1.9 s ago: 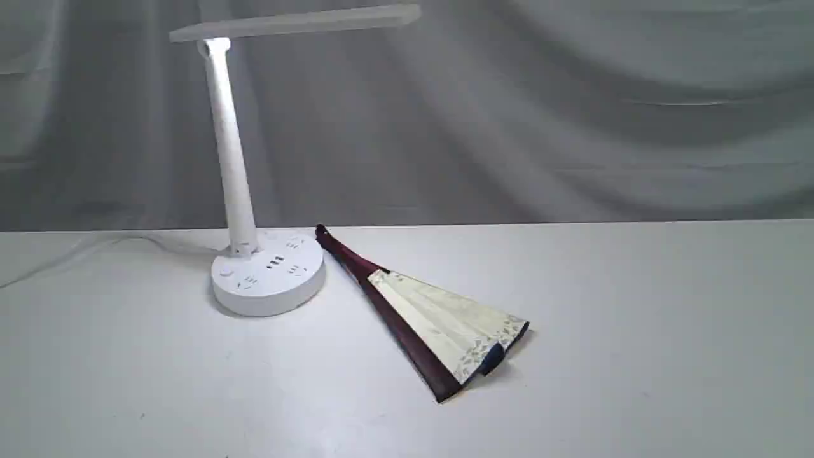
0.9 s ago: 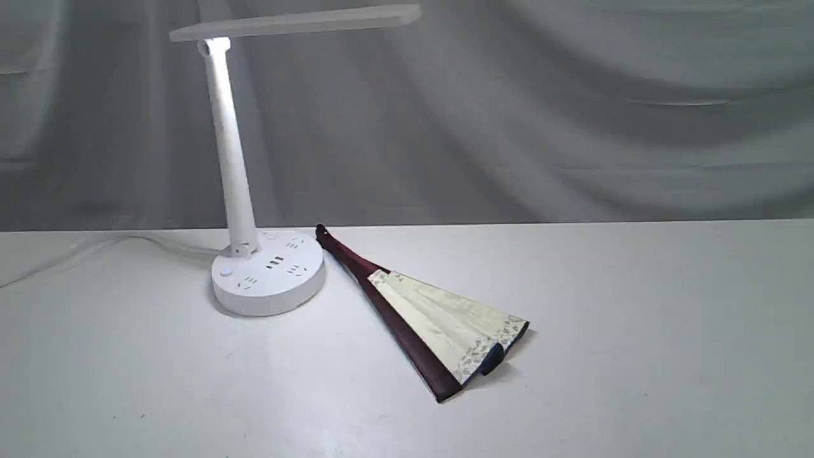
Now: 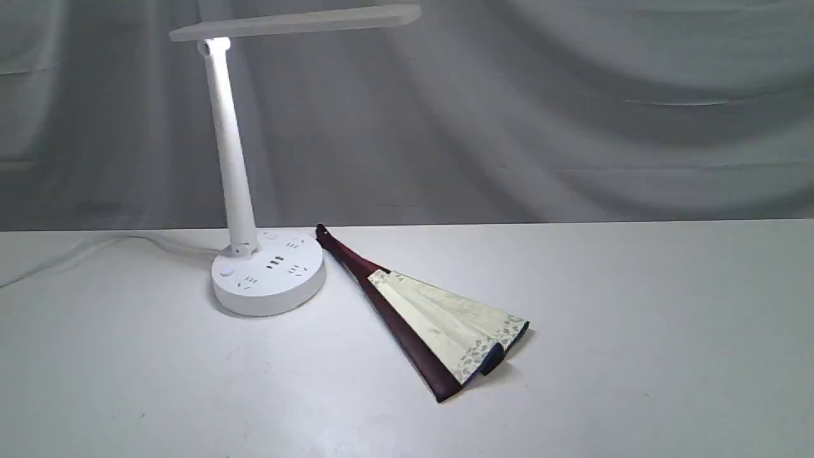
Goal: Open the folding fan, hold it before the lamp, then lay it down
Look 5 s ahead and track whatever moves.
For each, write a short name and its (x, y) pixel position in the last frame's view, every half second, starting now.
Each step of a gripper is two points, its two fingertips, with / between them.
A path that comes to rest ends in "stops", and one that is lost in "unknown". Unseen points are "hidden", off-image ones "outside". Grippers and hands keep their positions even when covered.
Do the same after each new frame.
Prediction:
cream folding fan with dark red ribs: (430, 321) (430, 321) (430, 321) (430, 321) (430, 321) (430, 321) (430, 321) (430, 321) (430, 321) (448, 321) (467, 356)
robot's left gripper: outside outside outside outside outside/(16, 369) (94, 406)/(112, 411) (159, 410)/(176, 414) (176, 416)/(192, 419) stops
robot's right gripper: outside outside outside outside (649, 260)/(695, 258) (524, 270)/(562, 266) (492, 302)/(530, 292) (438, 320)/(477, 308) (437, 332)/(475, 319) (466, 351)/(482, 342) (510, 387)/(516, 378)

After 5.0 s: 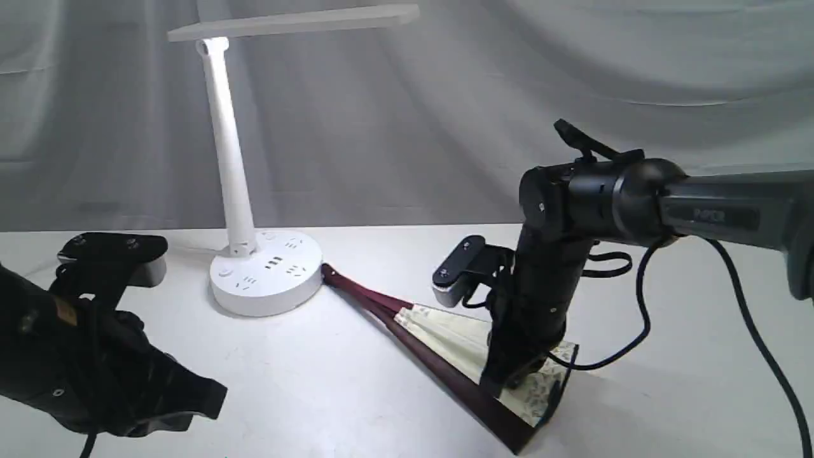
cream folding fan with dark red ribs: (467, 356) (540, 379) (525, 367) (509, 355) (509, 352) (509, 352) (509, 352) (509, 352) (509, 352) (510, 353) (499, 342)
robot's left gripper: (177, 414)/(194, 417) (177, 414)/(194, 417) (177, 414)/(193, 417) (177, 414)/(193, 417) (197, 390)/(237, 404) (293, 335)/(328, 346) (366, 288)/(366, 288) (376, 281)/(377, 281) (385, 292)/(385, 292) (394, 317)/(394, 317) (400, 344)/(400, 344)
robot's right gripper: (510, 387)/(516, 378) (613, 394)/(612, 385) (576, 330)/(567, 307) (563, 336)/(570, 298) (564, 403)/(606, 385) (528, 369)/(573, 372) (564, 344)/(603, 342) (559, 345)/(583, 344) (562, 339)/(562, 339) (557, 355)/(557, 355) (549, 339)/(549, 339)

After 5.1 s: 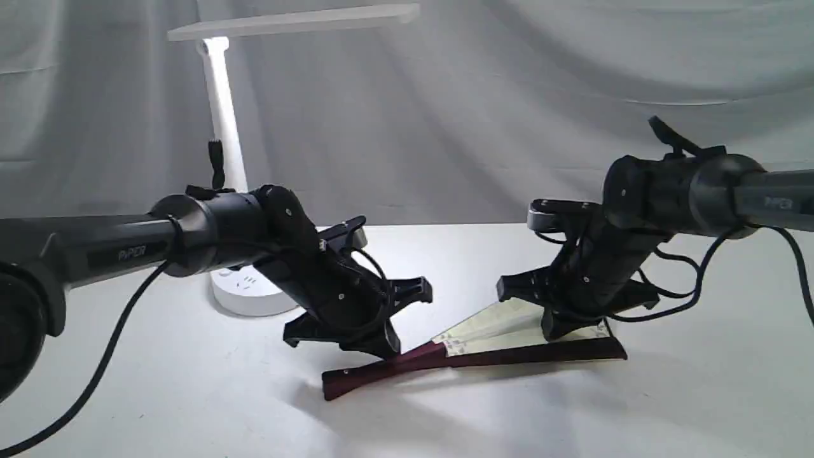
cream folding fan with dark red ribs: (496, 340) (495, 339) (500, 341) (500, 343) (500, 343) (500, 343) (500, 343) (500, 343) (500, 343) (493, 343) (463, 336)
robot's left gripper: (402, 348)/(402, 348) (445, 370)/(445, 370) (480, 374)/(480, 374) (440, 351)/(440, 351) (355, 333)/(355, 333) (300, 372)/(300, 372) (300, 378)/(300, 378) (315, 370)/(315, 370) (320, 368)/(321, 368) stops
robot's right gripper: (547, 334)/(547, 334) (539, 327)/(539, 327) (523, 294)/(523, 294) (518, 290)/(518, 290) (519, 312)/(519, 312) (530, 369)/(532, 370) (484, 342)/(526, 364) (492, 344)/(530, 376) (484, 349)/(518, 384) (486, 352)/(507, 373) (470, 360)/(478, 366)

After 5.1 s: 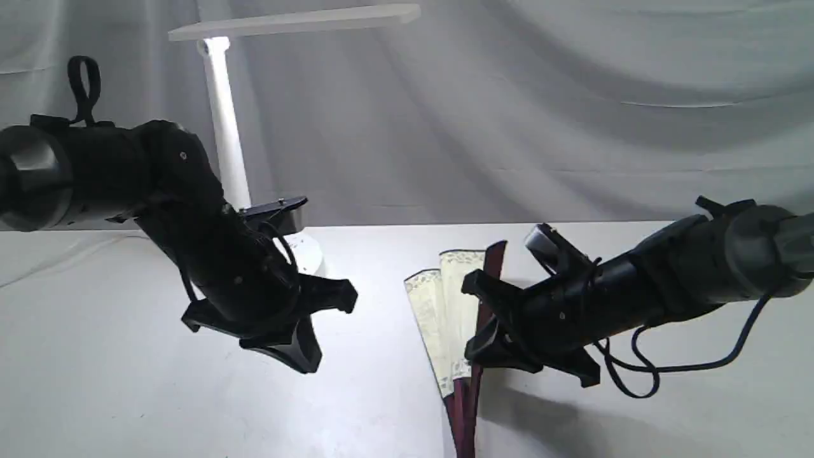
cream folding fan with dark red ribs: (457, 335) (463, 314) (469, 294) (472, 286) stops
robot's left gripper: (321, 364)/(322, 364) (332, 355)/(332, 355) (315, 356)/(315, 356) (386, 280)/(386, 280) (385, 264)/(385, 264) (385, 276)/(385, 276) (413, 327)/(428, 305) (415, 322)/(416, 282) (430, 306)/(428, 267) (453, 294)/(451, 256) (455, 280)/(454, 274)
robot's right gripper: (467, 352)/(473, 356) (482, 299)/(486, 303) (500, 294)/(502, 298) stops

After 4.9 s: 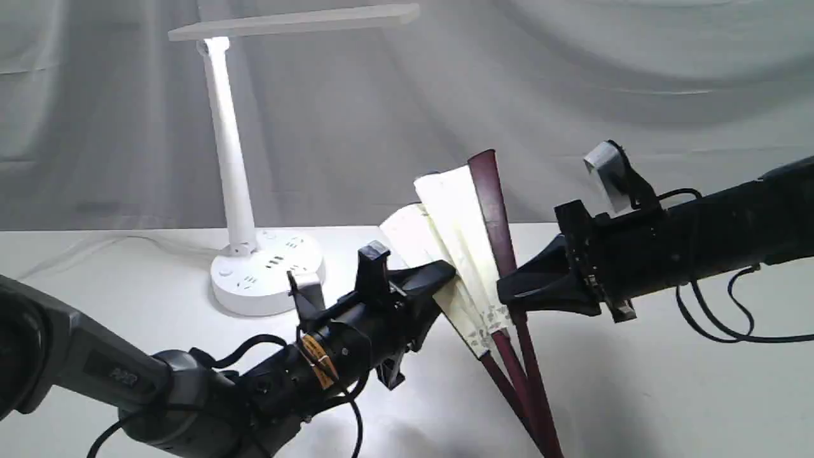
cream folding fan with dark red ribs: (472, 286) (479, 300) (499, 305) (499, 302) (492, 293) (483, 256) (502, 216) (547, 206) (566, 204) (566, 212) (566, 221)
robot's left gripper: (454, 286)/(453, 267) (455, 279)/(455, 275) (482, 278)/(482, 276) (478, 280)/(478, 278) (467, 273)/(467, 272) (440, 226)/(440, 224) (426, 178)/(426, 177) (433, 180)/(432, 178) (414, 181)/(414, 179) (410, 181)/(410, 179) (401, 185)/(401, 183)
robot's right gripper: (499, 294)/(502, 297) (497, 285)/(503, 292) (494, 264)/(513, 287) (496, 252)/(514, 273) (505, 248)/(512, 256) (508, 205)/(511, 211) (561, 180)/(563, 186) (643, 179)/(643, 185) (723, 204)/(723, 211) (746, 247)/(745, 255) (738, 275)/(737, 283)

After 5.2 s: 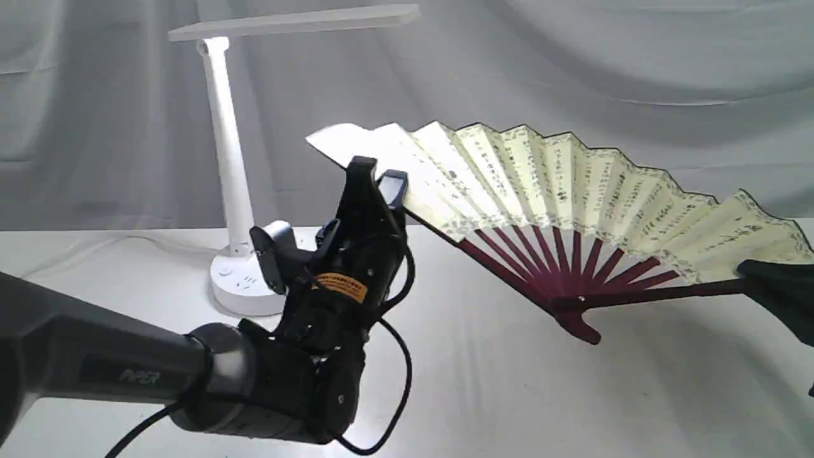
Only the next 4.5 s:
cream folding fan with dark red ribs: (566, 224) (560, 213) (554, 202) (548, 196) (541, 209) (538, 199) (535, 189) (532, 179) (487, 198) (438, 190)
robot's left gripper: (400, 171)/(400, 170) (392, 148)/(392, 147) (383, 151)/(383, 149) (374, 147)/(374, 145) (373, 147)/(373, 145) (372, 148)/(371, 146) (362, 154)/(362, 152) (345, 181)/(345, 179) (290, 212)/(290, 210) (228, 228)/(228, 226)
robot's right gripper: (738, 274)/(737, 284) (738, 271)/(736, 282) (735, 283)/(733, 294) (742, 263)/(740, 274) (730, 304)/(728, 316) (729, 305)/(727, 318) (736, 281)/(733, 293) (747, 222)/(745, 230) (697, 225)/(696, 233) (661, 200)/(660, 208)

